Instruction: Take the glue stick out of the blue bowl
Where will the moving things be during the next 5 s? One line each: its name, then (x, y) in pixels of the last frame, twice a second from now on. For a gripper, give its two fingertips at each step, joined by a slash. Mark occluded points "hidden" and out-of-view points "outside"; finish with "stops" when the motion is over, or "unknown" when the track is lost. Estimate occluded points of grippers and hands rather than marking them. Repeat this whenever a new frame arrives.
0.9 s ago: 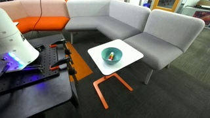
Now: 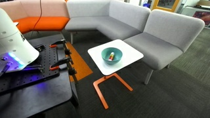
glue stick: (111, 57) (111, 57) (111, 57) (111, 57) (111, 57) (111, 57) (111, 57) (111, 57) (111, 57) (111, 57) (115, 52)
gripper: outside (107, 7)/(106, 5) (108, 30)/(112, 26) (109, 39)/(116, 35) (109, 38)/(117, 34) (109, 47)/(119, 45) (107, 54)/(118, 54) (107, 55)/(117, 55) (107, 57)/(116, 57) (108, 59)/(114, 59) (109, 57)/(113, 58)

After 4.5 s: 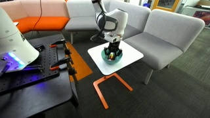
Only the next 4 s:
glue stick: (111, 57) (115, 52) (120, 47) (124, 43) (128, 46) (128, 50) (128, 52) stops
gripper: (108, 59)/(114, 59) (109, 57)/(113, 57) (112, 42)/(116, 42) (123, 45)/(126, 44) (128, 47)/(131, 46) (128, 51)/(131, 50) (128, 53)/(131, 52) (128, 52)/(133, 50) (130, 44)/(137, 42)

